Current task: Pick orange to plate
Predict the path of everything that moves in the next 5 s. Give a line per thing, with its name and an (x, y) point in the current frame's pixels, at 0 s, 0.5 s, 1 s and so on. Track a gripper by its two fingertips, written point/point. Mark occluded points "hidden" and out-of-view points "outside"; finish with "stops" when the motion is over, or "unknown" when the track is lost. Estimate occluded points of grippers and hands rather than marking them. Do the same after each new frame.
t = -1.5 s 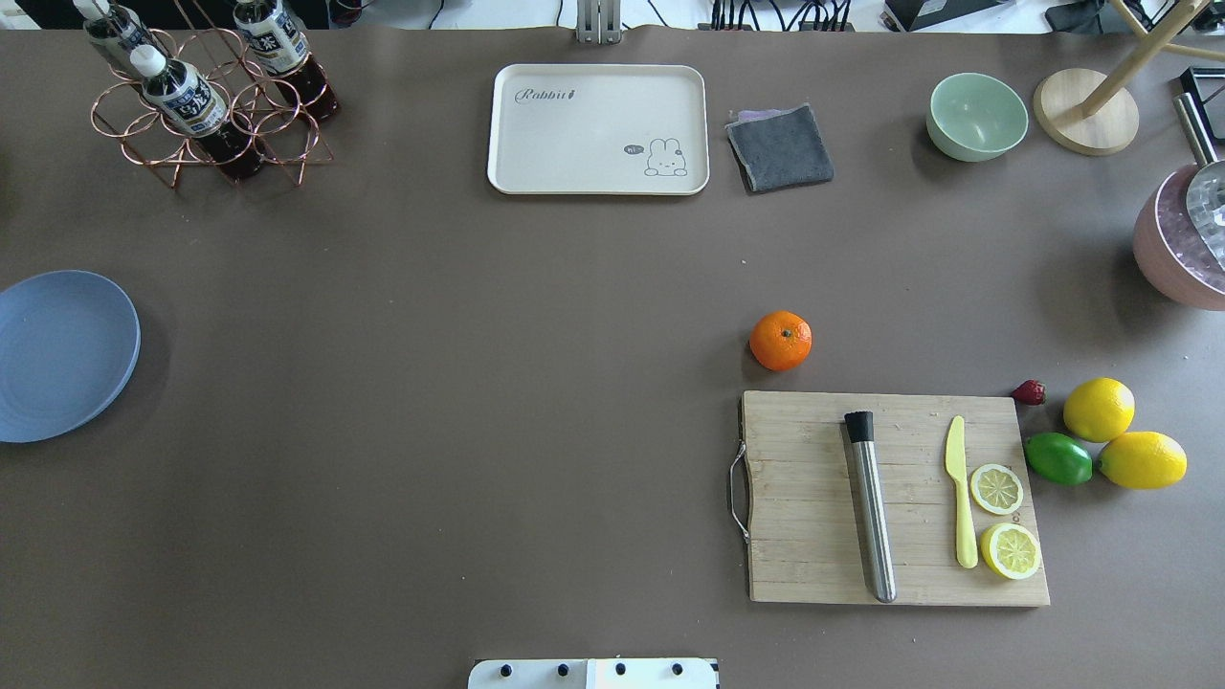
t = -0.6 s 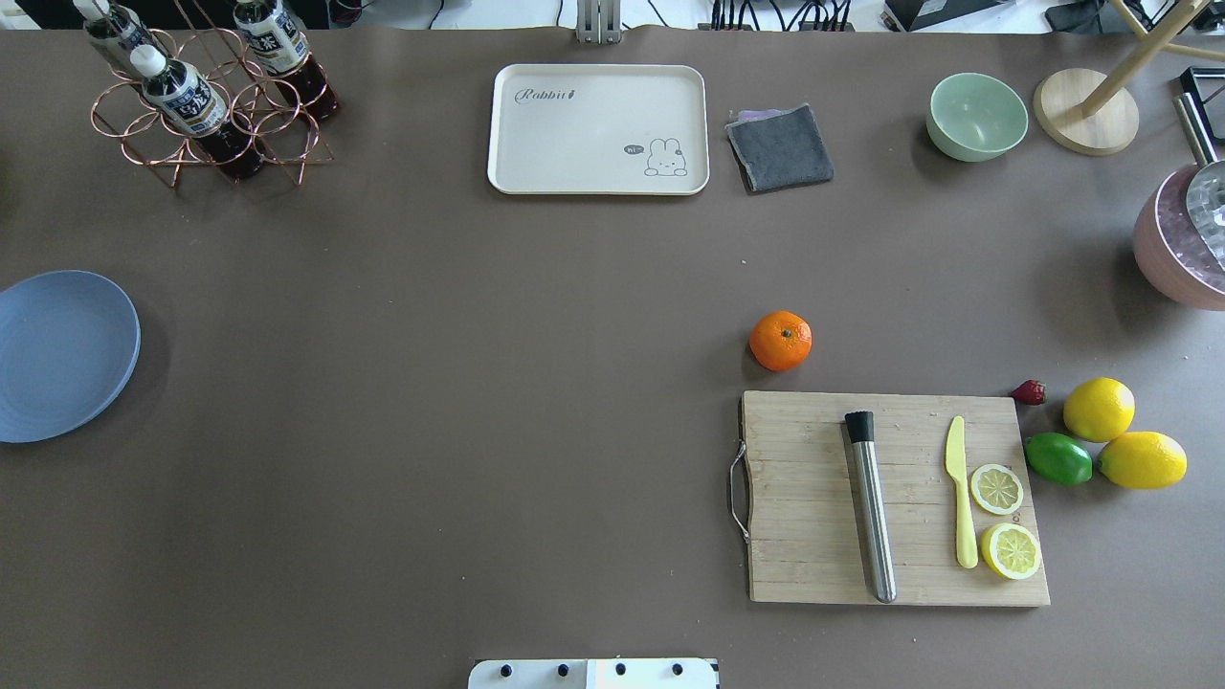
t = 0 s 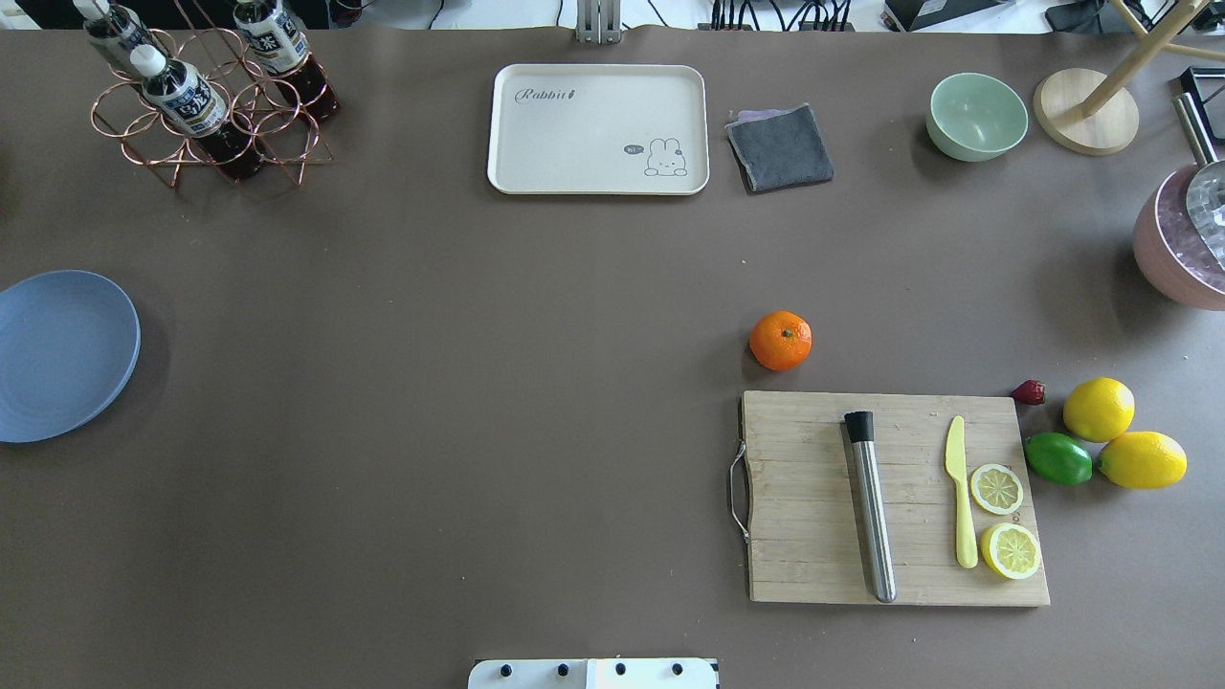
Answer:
blue plate: (42, 356) (42, 356) (42, 356) (42, 356) (42, 356) (42, 356) (42, 356) (42, 356) (42, 356) (42, 356) (67, 351)
robot's left gripper: outside outside outside outside outside outside outside outside outside outside/(13, 340) outside/(7, 340)

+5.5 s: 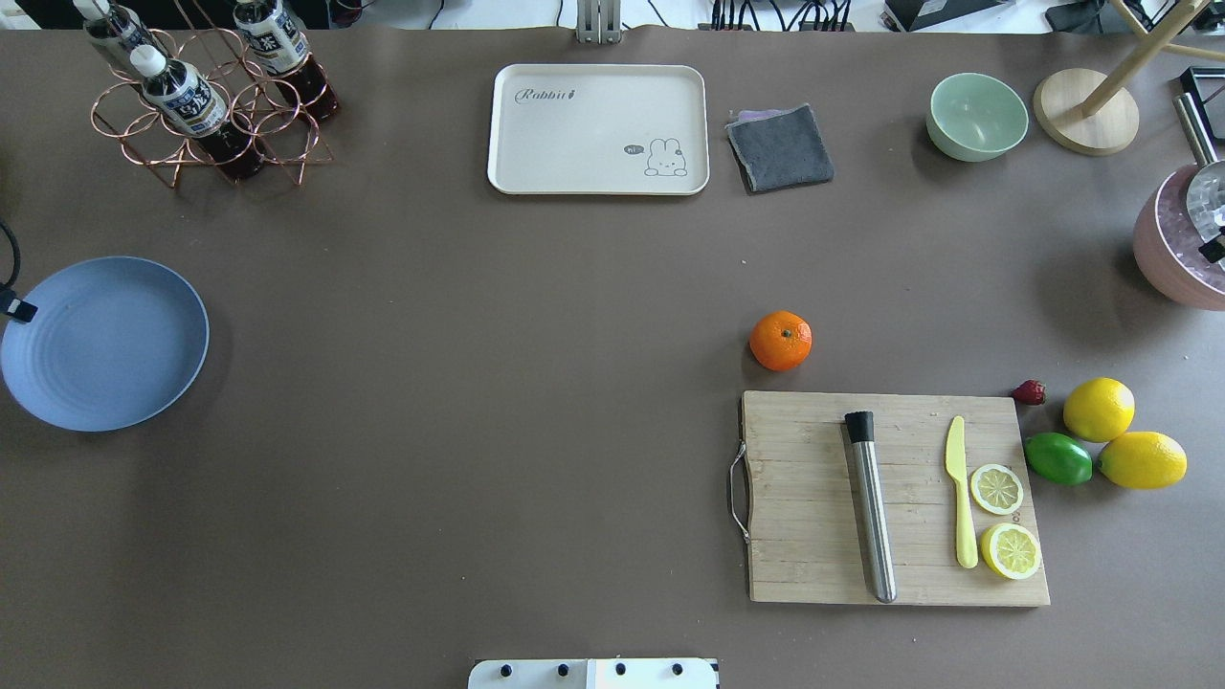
blue plate: (105, 343) (244, 296) (458, 334) (517, 372) (575, 410) (601, 425) stops
orange: (781, 341) (781, 341) (781, 341) (781, 341) (781, 341) (776, 339) (767, 336) (715, 352) (643, 378) (620, 397) (614, 414)
robot's left gripper: (29, 320)/(32, 321) (153, 290)/(155, 290) (377, 346)/(380, 346) (486, 412)/(489, 412) (511, 436)/(514, 435) (513, 437)/(516, 436) (516, 436)/(520, 435) (476, 416)/(527, 404) (395, 371)/(456, 358) (376, 370)/(438, 357) (367, 367)/(428, 355)
robot's right gripper: (1212, 257)/outside (1059, 220)/(1124, 205) (872, 258)/(942, 245) (782, 307)/(850, 297) (756, 332)/(823, 323) (752, 344)/(817, 335) (743, 343)/(795, 339) (684, 316)/(739, 315) (604, 364)/(661, 364) (584, 422)/(641, 418) (569, 433)/(639, 429)

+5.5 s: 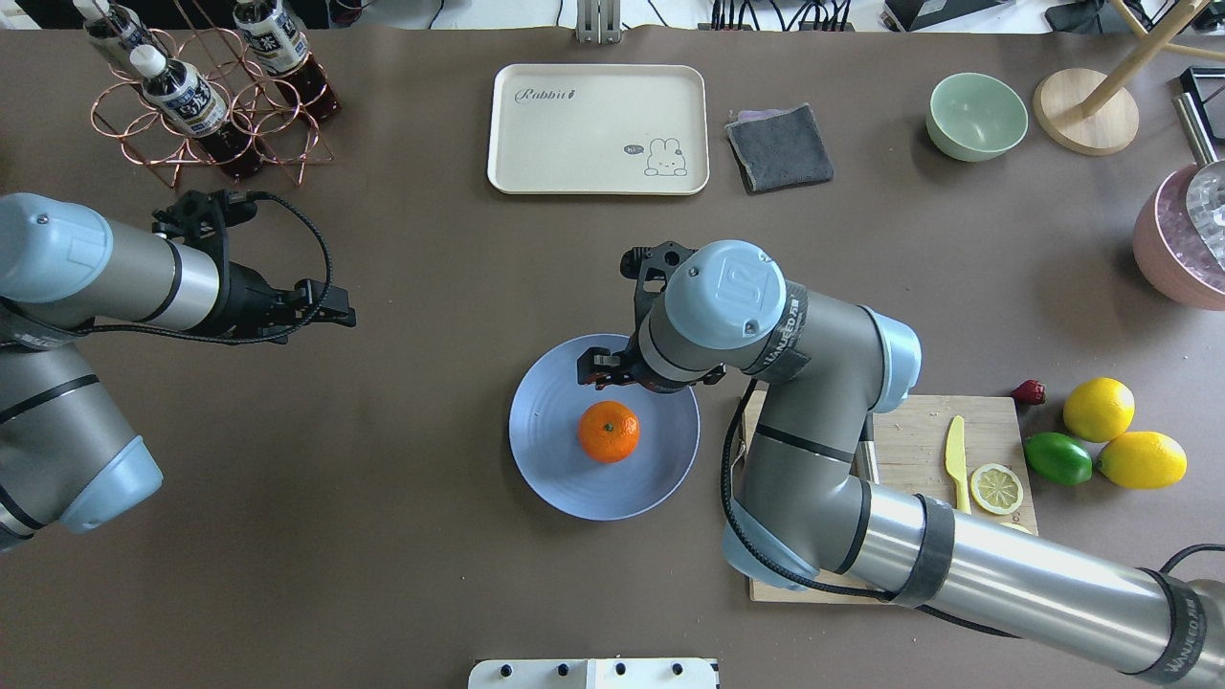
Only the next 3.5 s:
robot's left gripper: (287, 334)/(350, 319) (123, 264)/(189, 261) outside outside outside outside stops
robot's right gripper: (606, 379)/(678, 378) (835, 263)/(902, 256) (1145, 252)/(1206, 236) outside outside stops

